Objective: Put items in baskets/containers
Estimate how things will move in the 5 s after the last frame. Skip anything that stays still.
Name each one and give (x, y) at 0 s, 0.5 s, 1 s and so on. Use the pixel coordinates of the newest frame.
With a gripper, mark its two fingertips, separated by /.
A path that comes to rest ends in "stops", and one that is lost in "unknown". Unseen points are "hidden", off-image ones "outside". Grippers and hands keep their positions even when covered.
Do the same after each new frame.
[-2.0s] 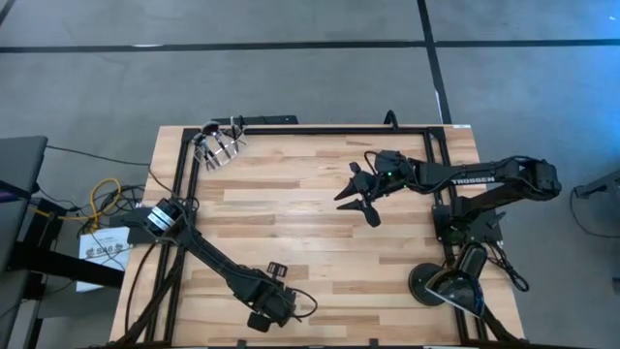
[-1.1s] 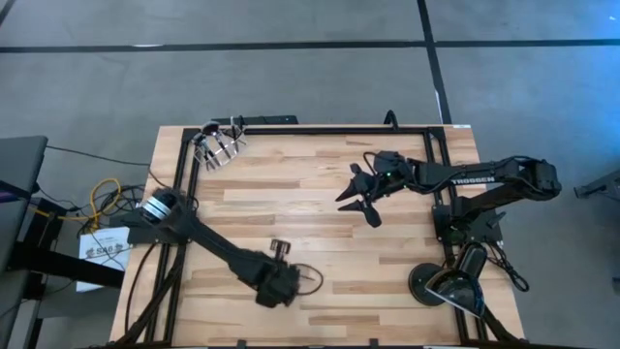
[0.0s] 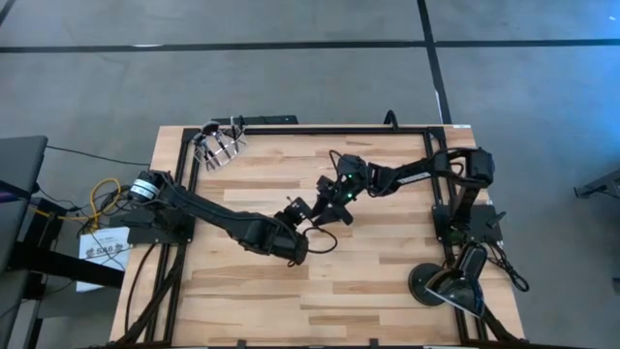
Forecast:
thin black stick: (303, 211) (310, 211) (315, 213) (315, 186) (314, 178) (314, 181) (313, 183) (313, 184) (313, 181) (293, 159) hidden
robot's left gripper: (301, 209)/(300, 209) (307, 209)/(307, 210) (308, 211)/(307, 212) (310, 217)/(311, 224) (303, 192)/(306, 198) (312, 178)/(314, 185) (312, 174)/(314, 180) (315, 183)/(315, 183) (313, 178)/(314, 179) (299, 160)/(300, 161) (262, 120)/(263, 121)
robot's right gripper: (313, 226)/(308, 219) (310, 224)/(307, 219) (310, 218)/(310, 218) (308, 189)/(308, 189) (316, 183)/(316, 182) (310, 185)/(310, 184) (310, 187)/(310, 187) (309, 190)/(309, 189) (313, 193)/(311, 186) (324, 198)/(323, 184) (320, 203)/(318, 188)

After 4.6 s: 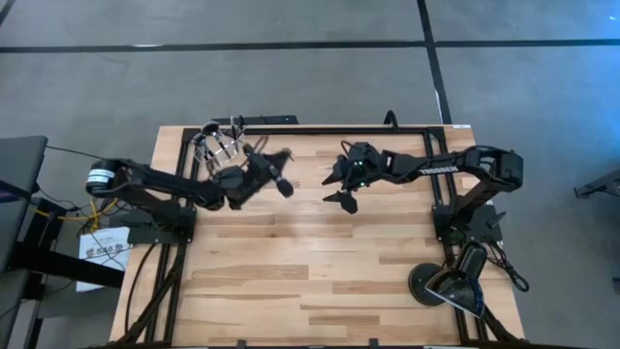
thin black stick: (288, 154) hidden hidden hidden hidden hidden hidden hidden (221, 145) stops
robot's left gripper: (292, 151)/(292, 152) (256, 119)/(257, 120) (236, 124)/(237, 124) (233, 121)/(234, 121) (228, 128)/(231, 128) (225, 128)/(231, 129) (223, 127)/(231, 128) (232, 121)/(239, 123) (278, 177)/(279, 183) (276, 177)/(277, 183) (273, 173)/(274, 179)
robot's right gripper: (323, 200)/(322, 185) (321, 203)/(319, 188) (321, 198)/(319, 183) (320, 192)/(319, 178) (319, 192)/(318, 177) (319, 192)/(318, 177) (319, 192)/(318, 177) (320, 192)/(318, 177) (314, 185)/(314, 170) (314, 178)/(314, 171) (335, 172)/(335, 170)

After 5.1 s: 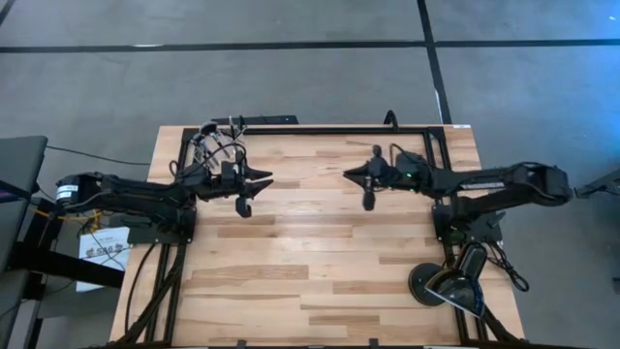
robot's left gripper: (273, 174)/(274, 180) (254, 182)/(254, 187) (249, 188)/(249, 188) (245, 184)/(245, 184) (242, 190)/(242, 190) (245, 200)/(245, 200) (236, 201)/(236, 201) (236, 206)/(236, 206) (237, 210)/(237, 210) (240, 203)/(240, 203) (246, 207)/(246, 207)
robot's right gripper: (341, 174)/(342, 173) (369, 183)/(369, 182) (383, 184)/(383, 183) (392, 186)/(393, 185) (393, 196)/(393, 195) (390, 197)/(390, 197) (393, 197)/(393, 197) (388, 199)/(388, 199) stops

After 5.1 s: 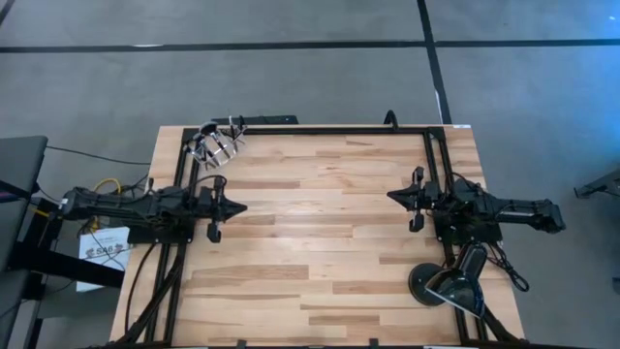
robot's left gripper: (247, 208)/(247, 208) (249, 210)/(249, 210) (249, 210)/(249, 210) (248, 209)/(248, 209) (235, 199)/(235, 199) (236, 199)/(236, 199) (239, 201)/(239, 201) (244, 204)/(244, 204) stops

